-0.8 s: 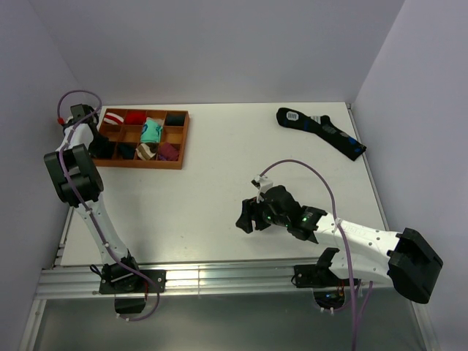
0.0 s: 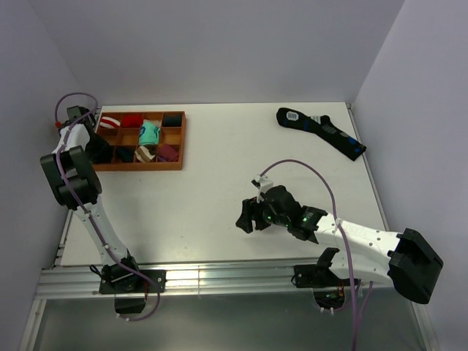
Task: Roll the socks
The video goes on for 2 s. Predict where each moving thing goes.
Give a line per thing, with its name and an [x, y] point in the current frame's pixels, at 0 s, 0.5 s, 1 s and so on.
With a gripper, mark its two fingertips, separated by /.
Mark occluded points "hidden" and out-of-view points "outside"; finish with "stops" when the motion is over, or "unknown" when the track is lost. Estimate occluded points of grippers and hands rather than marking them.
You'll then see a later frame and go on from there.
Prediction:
robot's left gripper: [97, 162]/[105, 154] [94, 156]/[103, 146] [90, 136]/[100, 125] [140, 149]/[154, 142] [193, 191]/[209, 192]
robot's right gripper: [236, 223]/[250, 217] [236, 223]/[250, 217] [238, 222]/[251, 216] [241, 200]/[260, 195] [260, 195]/[280, 193]

